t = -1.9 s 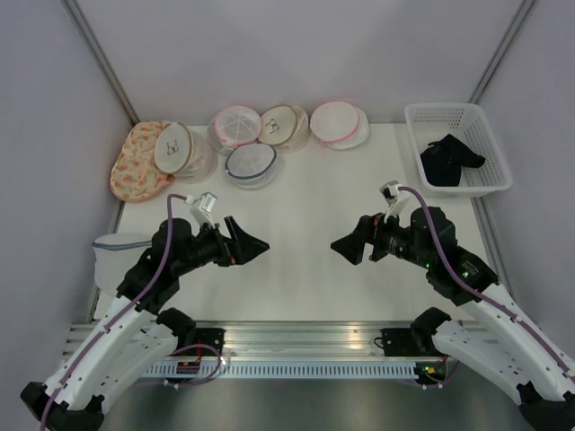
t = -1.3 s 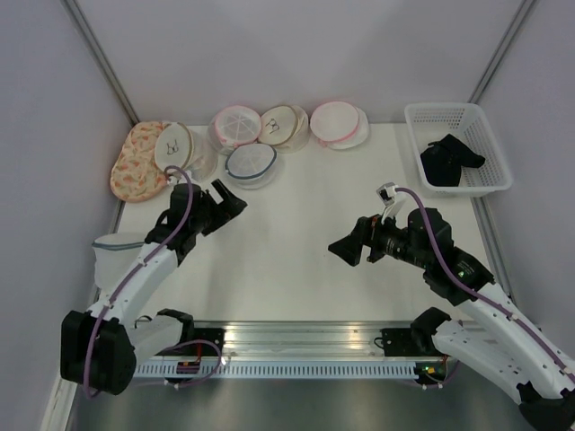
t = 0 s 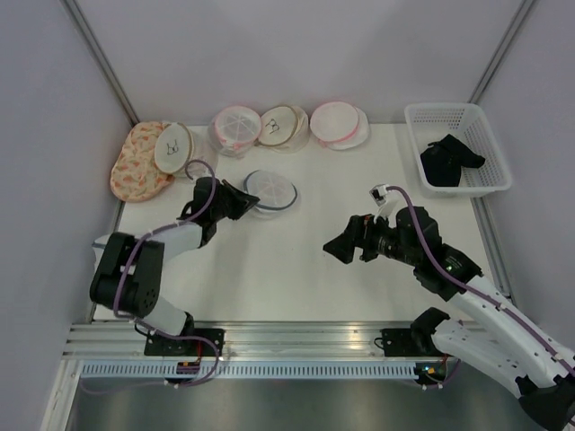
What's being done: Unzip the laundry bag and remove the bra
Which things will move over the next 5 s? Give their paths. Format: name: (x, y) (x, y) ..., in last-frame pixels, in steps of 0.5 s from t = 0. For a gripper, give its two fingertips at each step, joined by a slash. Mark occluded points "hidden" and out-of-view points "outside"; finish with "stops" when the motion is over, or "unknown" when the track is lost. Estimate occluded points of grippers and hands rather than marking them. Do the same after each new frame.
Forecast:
round mesh laundry bag with blue zipper: (270, 193) (294, 237) (295, 244) (296, 249) (308, 246) (310, 249) (308, 257) (310, 262) (305, 252) (301, 247) (296, 245)
robot's left gripper: (258, 199)/(258, 199) (284, 238)/(284, 238) (279, 246)/(279, 246) (286, 250)/(286, 250) (283, 262)/(290, 254) (282, 273)/(293, 266) (276, 275)/(293, 267) (301, 269)/(301, 269) (299, 258)/(299, 258) (293, 252)/(293, 252) (293, 251)/(293, 251)
robot's right gripper: (325, 246)/(346, 239) (309, 254)/(331, 254) (309, 252)/(321, 265) (294, 249)/(303, 264) (304, 249)/(304, 249) (315, 262)/(315, 262) (320, 271)/(320, 271) (321, 276)/(321, 276) (322, 262)/(343, 259) (308, 282)/(327, 274) (300, 280)/(308, 278)

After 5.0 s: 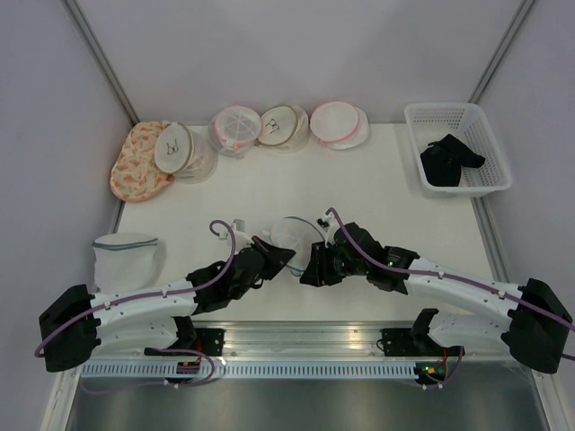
round mesh laundry bag with blue zipper: (296, 245) (294, 244) (290, 253) (298, 257) (311, 255) (314, 246) (312, 248) (312, 252) (312, 255) stops
robot's left gripper: (293, 251)/(293, 251) (292, 250)/(292, 250) (283, 257)/(283, 257) (289, 270)/(289, 270) (294, 267)/(312, 275) (257, 256)/(284, 250) (292, 280)/(310, 269) (309, 270)/(309, 270) (297, 275)/(311, 262) (313, 276)/(313, 275) (306, 270)/(306, 270)
robot's right gripper: (301, 280)/(309, 278) (299, 274)/(299, 274) (315, 279)/(315, 279) (333, 270)/(333, 270) (347, 254)/(347, 254) (344, 264)/(344, 264) (310, 284)/(310, 284) (310, 284)/(310, 284) (315, 285)/(315, 285) (315, 286)/(315, 286) (332, 278)/(332, 278)

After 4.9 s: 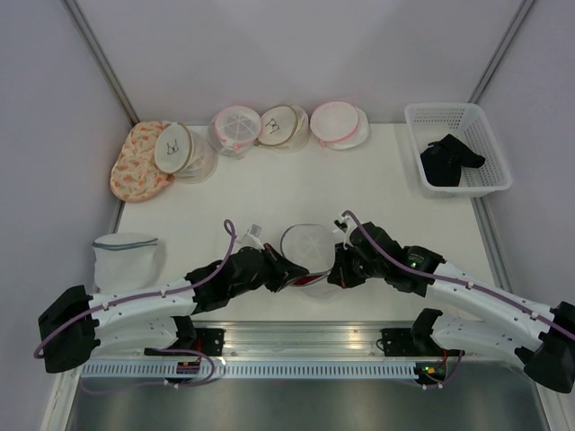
round mesh laundry bag with blue zipper: (310, 259) (312, 253) (314, 241) (316, 236) (315, 240) (320, 238) (327, 234) (335, 234) (328, 249) (325, 257) (323, 263)
red bra: (308, 276) (310, 268) (314, 254) (315, 248) (313, 252) (317, 249) (321, 243) (323, 243) (308, 245) (300, 248) (296, 253)
robot's left gripper: (307, 270)/(307, 270) (294, 256)/(294, 256) (301, 230)/(301, 230) (307, 223)/(307, 223) (317, 224)/(317, 224) (310, 231)/(321, 224) (285, 244)/(306, 235) (299, 242)/(299, 242) (292, 238)/(292, 238) (289, 248)/(289, 248) (287, 251)/(287, 251)
robot's right gripper: (329, 279)/(329, 279) (346, 257)/(346, 257) (347, 243)/(374, 240) (335, 245)/(363, 235) (322, 241)/(338, 231) (345, 220)/(345, 220) (356, 232)/(356, 232) (370, 236)/(370, 236) (372, 239)/(396, 245) (306, 246)/(324, 242) (291, 263)/(304, 257)

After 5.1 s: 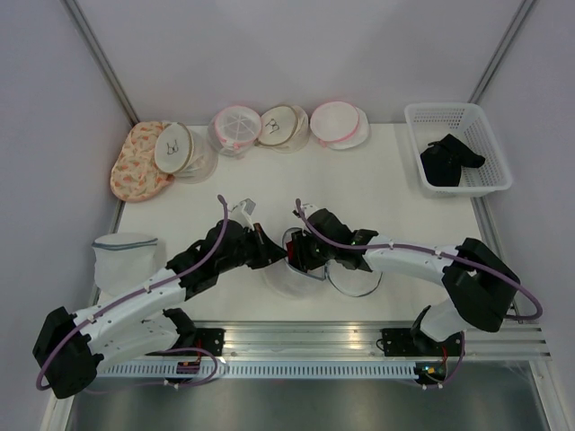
round mesh laundry bag with blue zipper: (322, 265) (321, 267) (323, 266) (323, 265) (321, 265) (320, 266) (319, 267) (318, 267) (313, 269) (297, 271) (295, 272)
red bra: (295, 255) (296, 258) (294, 236) (355, 177) (425, 124) (478, 73) (448, 132) (442, 148) stops
robot's left gripper: (286, 252)/(286, 252) (284, 257)/(284, 257) (281, 260)/(281, 260) (281, 261)/(281, 261) (277, 261)/(277, 261) (277, 264)/(277, 264) (276, 269)/(276, 269) (275, 269)/(275, 269) (269, 265)/(269, 265) (252, 264)/(252, 264) (251, 270)/(251, 270)
robot's right gripper: (291, 265)/(298, 263) (295, 260)/(295, 260) (303, 224)/(303, 224) (362, 145)/(362, 145) (444, 91)/(444, 91) (517, 28)/(517, 28) (468, 95)/(468, 95) (456, 114)/(477, 131) (403, 136)/(433, 151) (354, 250)/(382, 259) (342, 275)/(363, 284)

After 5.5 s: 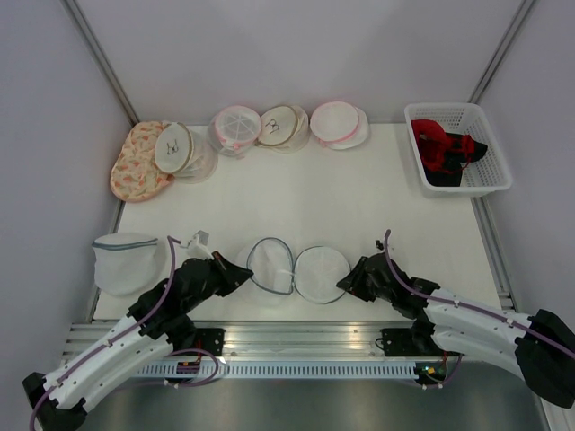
round mesh laundry bag with blue zipper: (294, 272) (292, 252) (289, 228) (289, 210) (289, 222) (292, 233) (297, 240) (269, 232) (231, 217) (211, 208) (206, 210)
robot's left gripper: (251, 272)/(251, 272) (248, 276)/(257, 270) (234, 269)/(251, 258) (228, 270)/(245, 259) (223, 269)/(240, 256) (234, 255)/(252, 245) (318, 224)/(318, 224) (308, 246)/(308, 246) (225, 244)/(225, 244) (212, 241)/(212, 241) (262, 215)/(262, 215)
robot's right gripper: (338, 284)/(343, 287) (357, 242)/(357, 242) (336, 215)/(336, 215) (309, 211)/(309, 211) (281, 254)/(296, 232) (292, 252)/(318, 226) (341, 233)/(349, 230) (363, 233)/(371, 232) (362, 241)/(370, 239) (358, 247)/(366, 245) (352, 248)/(360, 246)

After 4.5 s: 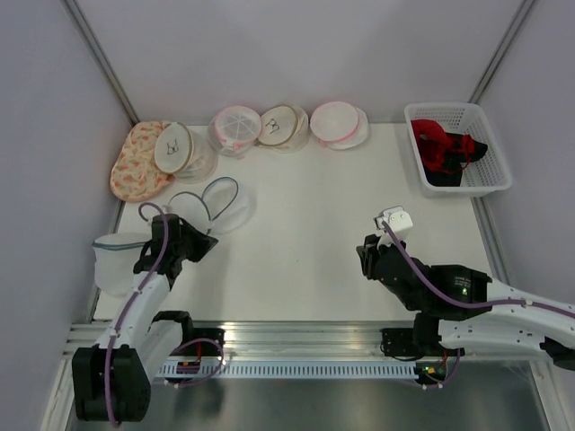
round mesh laundry bag with blue zipper: (211, 208) (205, 210) (186, 218) (148, 239) (147, 246) (146, 244) stops
white laundry bag with grey-blue trim: (126, 263) (126, 263) (117, 271) (97, 291) (93, 302) stops
white laundry bag with pink trim: (339, 125) (339, 125) (339, 125) (339, 125) (339, 125) (339, 125) (339, 125) (339, 126) (338, 127) (339, 135) (333, 188)
robot's left gripper: (216, 240)/(216, 240) (264, 213)/(264, 213) (214, 203)/(214, 203) (165, 240)/(165, 240) (191, 228)/(202, 206) (230, 247)/(245, 235) (231, 256)/(245, 247) (230, 261)/(245, 251) (230, 262)/(245, 251) (230, 262)/(245, 251) (234, 254)/(247, 246)
robot's right gripper: (358, 247)/(366, 245) (352, 248)/(360, 245) (358, 249)/(366, 246) (360, 249)/(367, 247) (346, 237)/(379, 234) (335, 169)/(358, 179) (332, 127)/(349, 140) (343, 127)/(357, 140) (346, 122)/(360, 136) (351, 144)/(351, 144) (346, 194)/(346, 194)

